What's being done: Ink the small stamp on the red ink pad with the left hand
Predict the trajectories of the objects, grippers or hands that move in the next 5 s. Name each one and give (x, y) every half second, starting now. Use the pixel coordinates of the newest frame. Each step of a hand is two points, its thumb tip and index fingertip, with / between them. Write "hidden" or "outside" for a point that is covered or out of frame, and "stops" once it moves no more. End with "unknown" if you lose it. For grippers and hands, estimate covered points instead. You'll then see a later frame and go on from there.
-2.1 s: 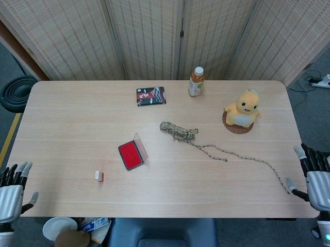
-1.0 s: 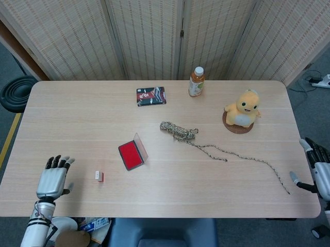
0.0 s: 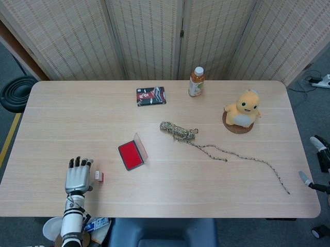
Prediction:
small white and red stamp: (99, 177) (99, 177) (99, 177) (99, 177) (99, 177) (99, 177) (98, 178) (99, 174) (102, 164) (112, 158) hidden
left robot hand: (93, 181)/(92, 161) (95, 181)/(94, 161) (98, 181)/(97, 163) (99, 181)/(98, 165) (99, 181)/(99, 168) (99, 181)/(99, 169) (98, 181)/(98, 170) (98, 177)/(98, 166) (101, 168)/(102, 156) (112, 161)/(114, 150) (123, 159)/(126, 147)
right robot hand: (300, 172)/(311, 138) (299, 173)/(310, 138) (300, 173)/(311, 138) (300, 174)/(310, 139) (299, 174)/(309, 139) (298, 174)/(309, 139) (298, 174)/(308, 140) (298, 174)/(309, 139) (300, 171)/(311, 137) (306, 168)/(319, 135) (306, 168)/(319, 134)

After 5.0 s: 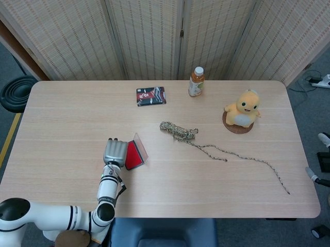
left robot hand: (123, 159)/(126, 147) (127, 160)/(131, 148) (129, 161)/(134, 150) (130, 162)/(134, 151) (125, 163)/(129, 152) (116, 165)/(119, 153) (112, 168)/(115, 156) (111, 169)/(114, 157) (111, 170)/(114, 158) (109, 169)/(113, 147) (92, 170)/(92, 143)
right robot hand: (306, 168)/(319, 134) (308, 168)/(321, 135) (309, 170)/(321, 136) (308, 171)/(320, 137) (306, 171)/(319, 138) (304, 171)/(315, 138) (301, 172)/(311, 139) stops

